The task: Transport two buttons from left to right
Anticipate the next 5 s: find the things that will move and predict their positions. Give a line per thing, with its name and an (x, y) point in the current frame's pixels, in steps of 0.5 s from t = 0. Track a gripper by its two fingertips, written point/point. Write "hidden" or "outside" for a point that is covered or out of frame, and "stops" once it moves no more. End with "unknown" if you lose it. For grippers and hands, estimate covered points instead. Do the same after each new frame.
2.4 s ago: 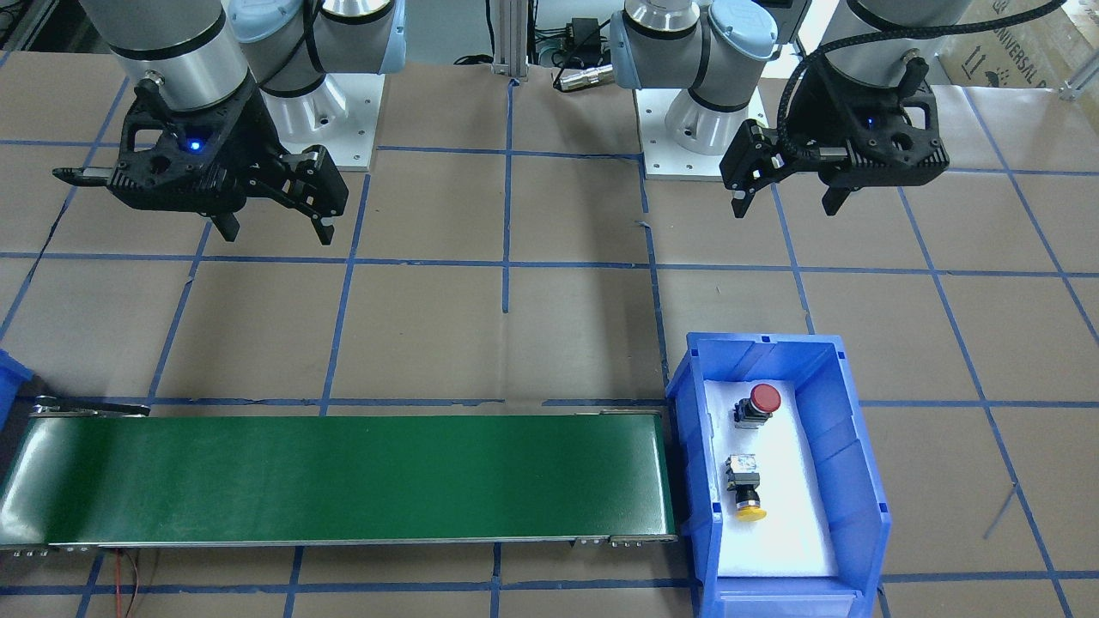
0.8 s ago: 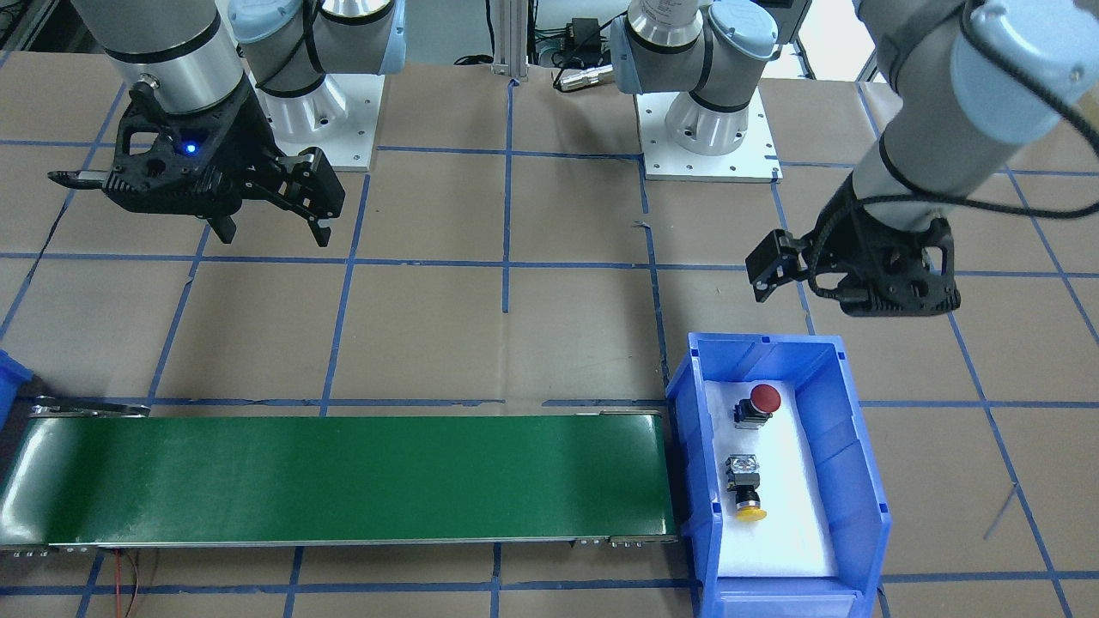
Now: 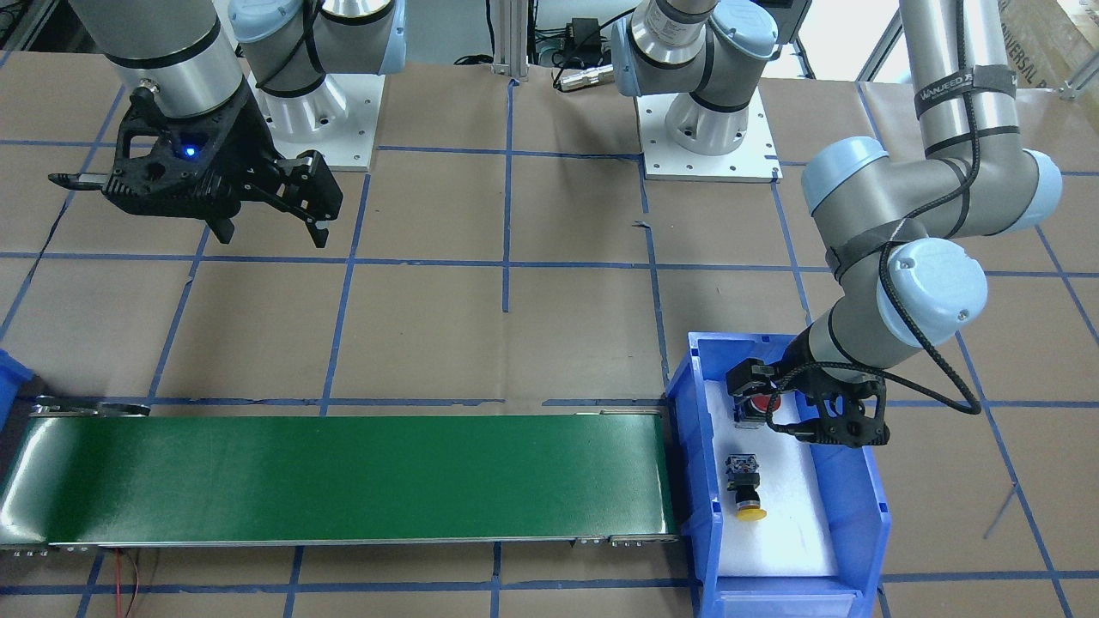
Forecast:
red push button: (757, 405) (757, 405) (761, 401) (766, 395) (767, 391) (718, 412) (670, 432) (640, 450) (624, 460) (607, 463) (593, 462)
robot's left gripper: (804, 397)/(739, 396) (791, 401)/(731, 400) (777, 400)/(735, 400) (775, 400)/(750, 400) (785, 380)/(758, 382) (760, 386)/(732, 390) (672, 416)/(644, 422) (639, 452)/(612, 456) (638, 452)/(600, 457) (653, 444)/(582, 452) (722, 439)/(648, 450)
robot's right gripper: (320, 240)/(234, 236) (322, 240)/(237, 236) (319, 242)/(234, 237) (319, 242)/(235, 237) (318, 242)/(234, 238) (317, 244)/(233, 239) (310, 244)/(226, 239) (309, 246)/(225, 240) (312, 257)/(229, 252) (319, 278)/(238, 274) (312, 307)/(230, 325)

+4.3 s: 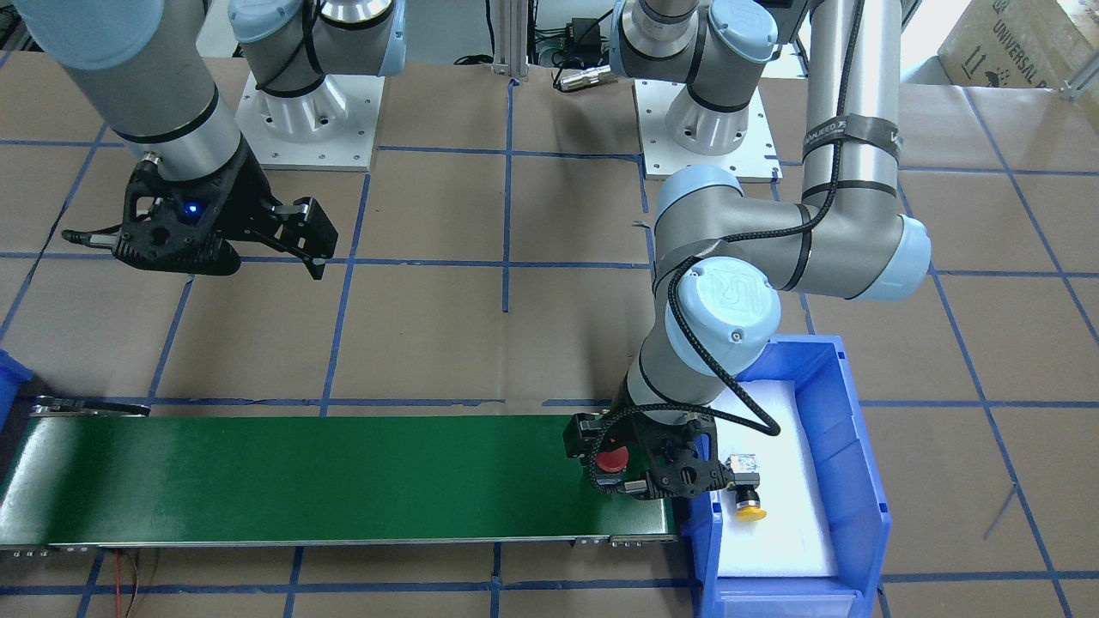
red push button: (611, 463) (598, 463) (584, 462) (576, 462) (567, 462) (554, 462) (541, 462) (527, 462) (515, 462) (504, 462) (494, 463)
yellow push button: (745, 486) (745, 486) (745, 486) (745, 486) (745, 486) (745, 486) (745, 486) (745, 486) (748, 486) (751, 487) (772, 461)
robot's left gripper: (650, 447)/(587, 456) (684, 436)/(609, 446) (794, 446)/(723, 453) (802, 447)/(736, 453) (812, 456)/(747, 460) (800, 464)/(737, 466) (780, 467)/(721, 469) (772, 467)/(717, 469) (767, 467)/(717, 468) (756, 471)/(729, 472) (793, 440)/(763, 441)
robot's right gripper: (317, 269)/(236, 264) (319, 297)/(236, 306) (277, 331)/(196, 365) (249, 355)/(184, 412) (218, 372)/(174, 441) (198, 398)/(174, 469) (196, 404)/(175, 475) stops

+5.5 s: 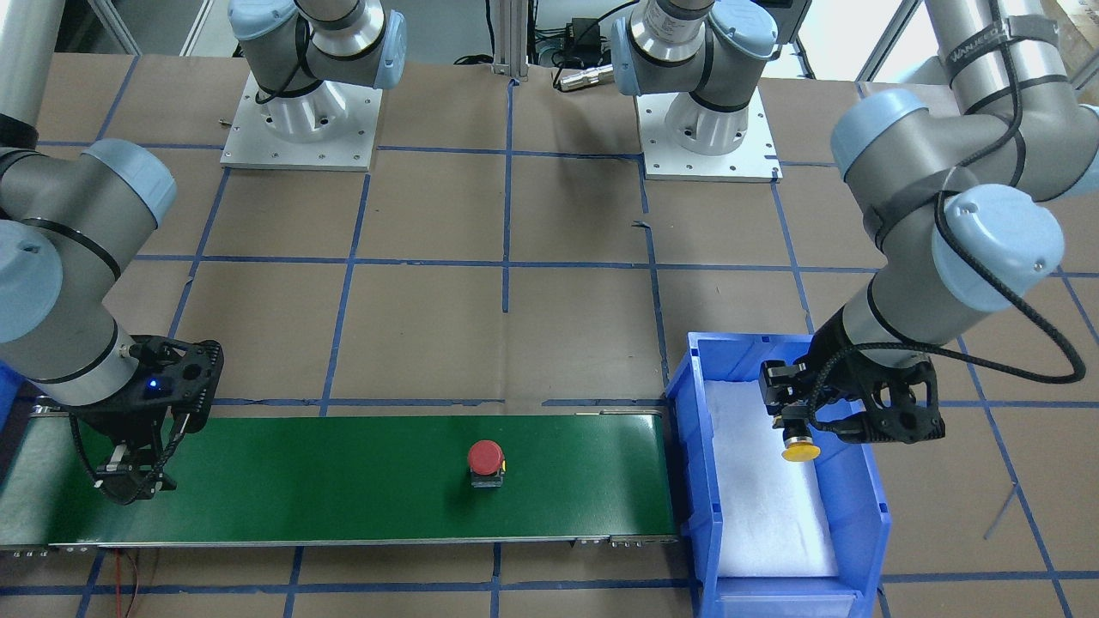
red push button: (486, 463) (472, 463) (460, 463) (449, 463) (437, 464) (425, 465) (412, 465) (400, 465) (388, 465) (376, 465) (365, 465)
yellow push button: (795, 429) (657, 425) (630, 439) (619, 456) (607, 465) (595, 462) (583, 462) (572, 462) (561, 462) (550, 462) (539, 463)
robot's left gripper: (783, 399)/(750, 401) (666, 392)/(634, 395) (613, 426)/(582, 428) (623, 446)/(593, 448) (630, 439)/(587, 443) (679, 360)/(608, 368) (791, 210)/(711, 216) (805, 196)/(723, 199) (807, 208)/(724, 201) (810, 212)/(729, 208) (813, 210)/(733, 212)

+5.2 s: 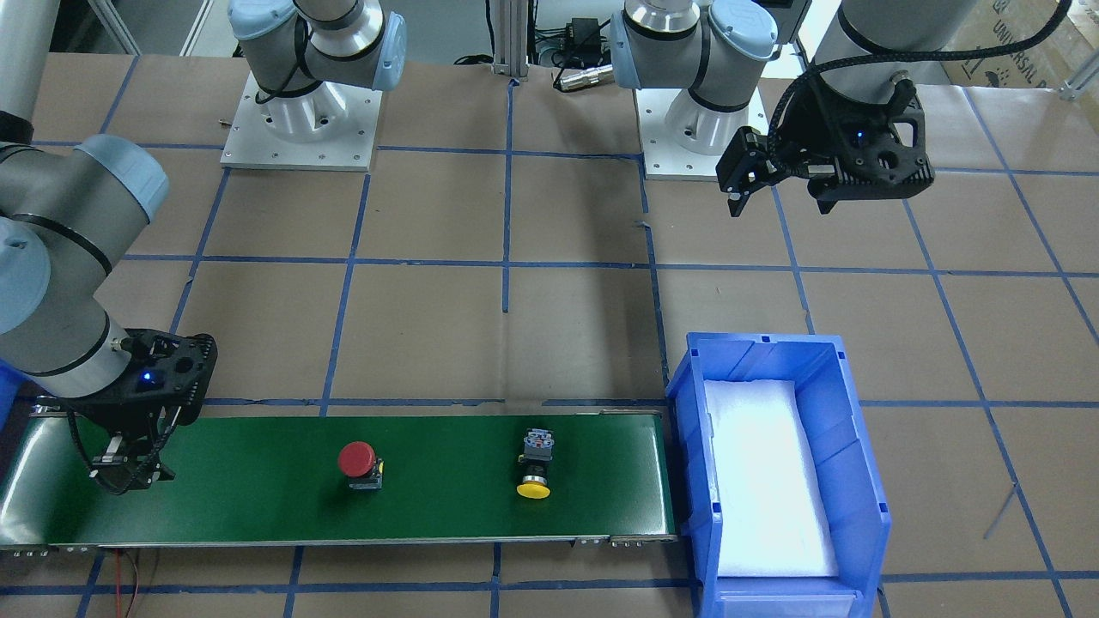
red push button: (361, 465) (348, 465) (338, 465) (328, 465) (318, 465) (307, 465) (296, 465) (285, 465) (274, 466) (263, 467) (254, 467)
yellow push button: (536, 463) (525, 463) (515, 463) (505, 463) (495, 463) (485, 463) (475, 463) (465, 463) (454, 464) (443, 465) (434, 465)

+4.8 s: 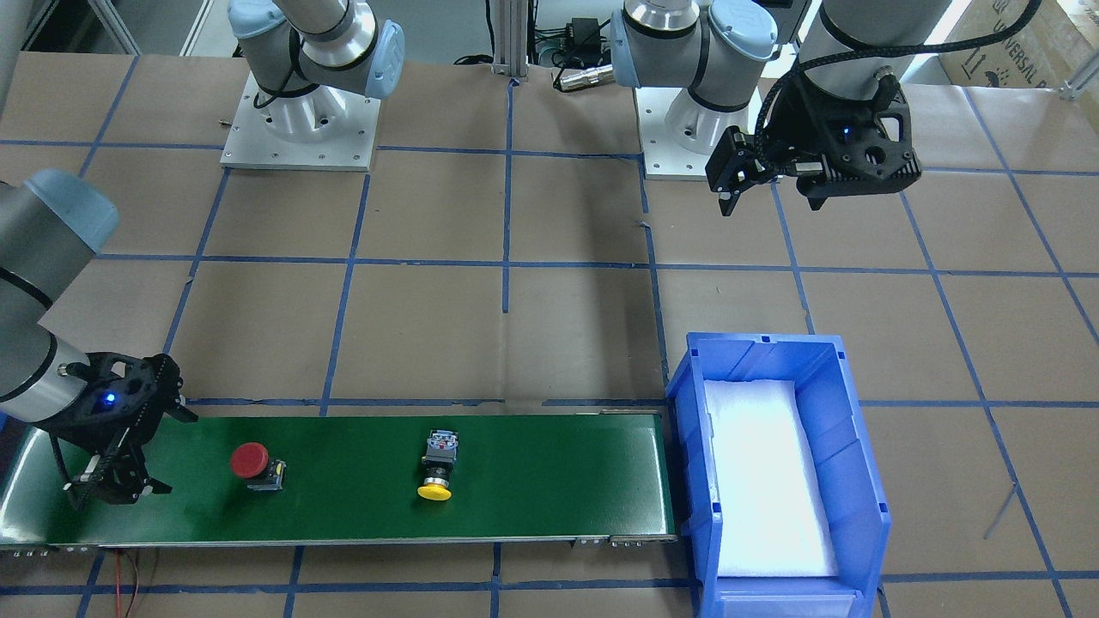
red push button: (258, 467) (249, 467) (240, 467) (229, 467) (218, 467) (207, 467) (196, 467) (185, 467) (174, 467) (164, 467) (154, 465)
yellow push button: (438, 465) (431, 465) (422, 465) (412, 465) (401, 465) (391, 465) (380, 465) (370, 465) (359, 465) (349, 465) (339, 465)
robot's right gripper: (194, 420)/(168, 485) (192, 421)/(167, 486) (191, 421)/(165, 486) (187, 421)/(162, 486) (171, 423)/(146, 490) stops

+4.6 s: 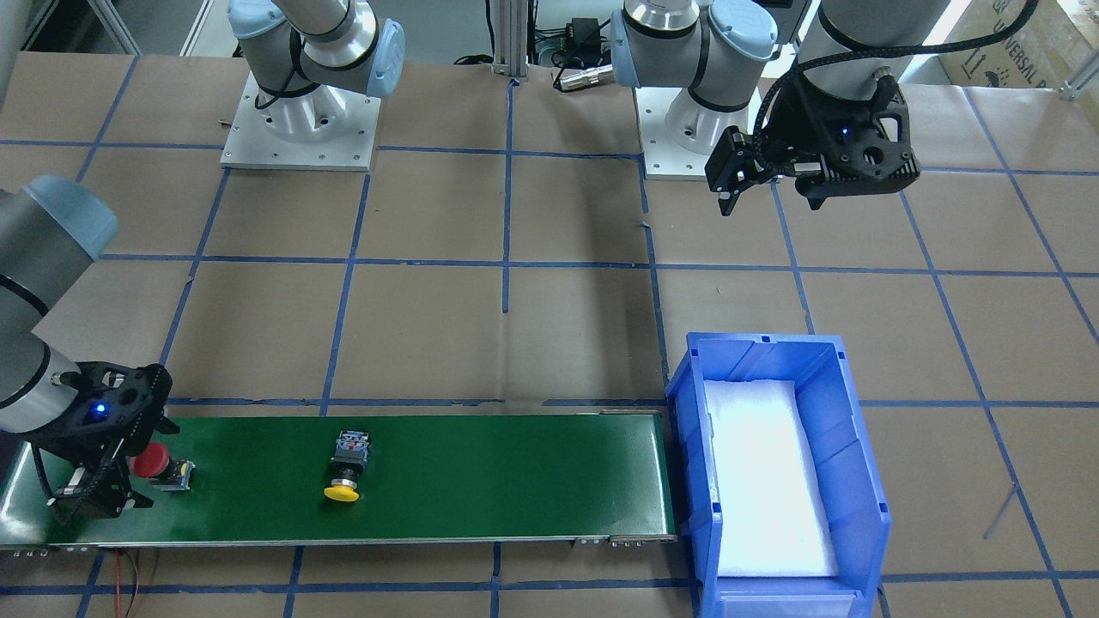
red push button: (161, 467) (152, 464) (142, 461) (137, 460) hidden hidden hidden hidden hidden hidden hidden
yellow push button: (347, 465) (337, 465) (328, 465) (318, 465) (309, 465) (299, 465) (291, 465) (282, 465) (270, 465) (258, 466) (248, 467)
robot's right gripper: (175, 432)/(149, 499) (170, 432)/(144, 497) (165, 446)/(150, 484) (121, 451)/(107, 478) outside outside outside outside outside outside (167, 414)/(93, 475)

